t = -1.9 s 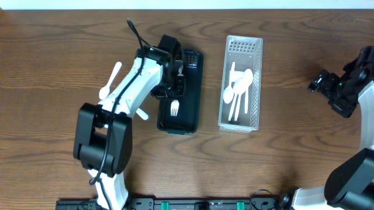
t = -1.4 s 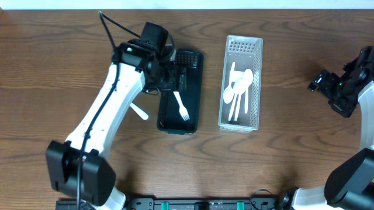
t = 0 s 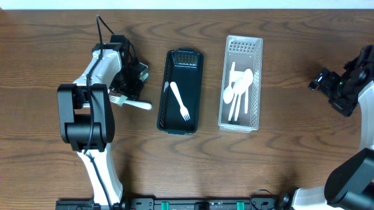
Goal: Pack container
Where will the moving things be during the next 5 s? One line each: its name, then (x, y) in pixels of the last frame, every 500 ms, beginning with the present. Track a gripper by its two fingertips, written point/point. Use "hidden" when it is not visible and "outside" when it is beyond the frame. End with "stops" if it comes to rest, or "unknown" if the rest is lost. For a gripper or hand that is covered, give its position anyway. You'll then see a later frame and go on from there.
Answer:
mint green plastic fork: (133, 90) (129, 83) (139, 81) (178, 91) (182, 91) (186, 91) stops
white plastic fork: (130, 103) (130, 104) (130, 105) (130, 105) (130, 105) (130, 105) (130, 105) (130, 105) (131, 104) (136, 102) (134, 83)
robot's left gripper: (126, 93)/(137, 98) (130, 99)/(132, 99) (132, 80)/(134, 80) (176, 94)/(180, 95) (167, 100)/(185, 102) (119, 109)/(136, 94) (126, 105)/(129, 91) (127, 111)/(127, 98) (132, 108)/(132, 97) (138, 103)/(138, 101) (135, 82)/(137, 81)

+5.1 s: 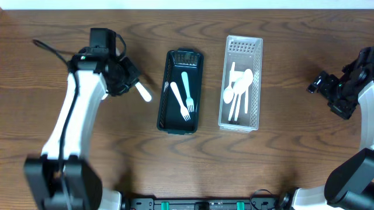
white plastic fork: (134, 80) (165, 90) (168, 97) (177, 101) (178, 102) stops
white plastic spoon: (110, 81) (110, 81) (110, 81) (110, 81) (110, 81) (110, 81) (110, 81) (110, 81) (110, 84) (126, 64) (174, 78)
robot's left gripper: (136, 81)/(137, 80) (163, 90)/(165, 91) (167, 97)/(168, 97) (167, 96)/(180, 99) (108, 69)/(117, 68) (98, 81)/(112, 86) (96, 89)/(110, 93) (100, 92)/(112, 95) (103, 95)/(111, 97) (120, 79)/(129, 82) (167, 97)/(175, 98)

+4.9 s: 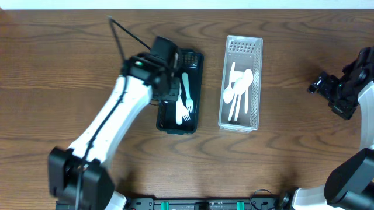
white plastic fork: (180, 101) (177, 101) (177, 101) (175, 101) (172, 101) stops
white plastic spoon: (172, 73) (178, 94) (175, 94) (173, 94) (169, 94) stops
dark plastic basket: (181, 92) (177, 92) (177, 92) (175, 91) (171, 91) stops
clear basket with white spoons: (241, 83) (241, 83) (241, 83) (226, 83) (211, 83) stops
robot's left gripper: (163, 94)/(172, 95) (160, 100)/(184, 101) (137, 84)/(163, 82) (99, 98)/(128, 91) (112, 107)/(138, 99) (115, 108)/(142, 103) (78, 117)/(114, 113) (72, 142)/(111, 137) stops
robot's right gripper: (308, 90)/(332, 109) (312, 91)/(329, 105) (297, 80)/(297, 80) (246, 85)/(246, 85) (227, 91)/(227, 91) (264, 89)/(264, 89) (340, 74)/(341, 74) (335, 128)/outside (324, 145)/outside (332, 144)/outside (288, 131)/(326, 129)

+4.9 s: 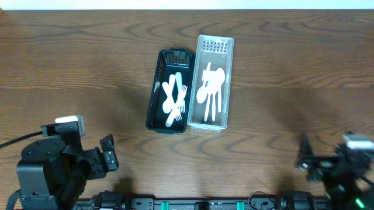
robot's left gripper: (71, 143)/(111, 138) (71, 143)/(111, 138) (71, 143)/(111, 138) (71, 143)/(111, 138) (71, 143)/(111, 138) (67, 112)/(108, 107) (92, 110)/(124, 107) (98, 119)/(129, 116) (99, 121)/(129, 119) stops
robot's right gripper: (300, 132)/(344, 132) (271, 133)/(303, 131) (266, 137)/(296, 135) stops

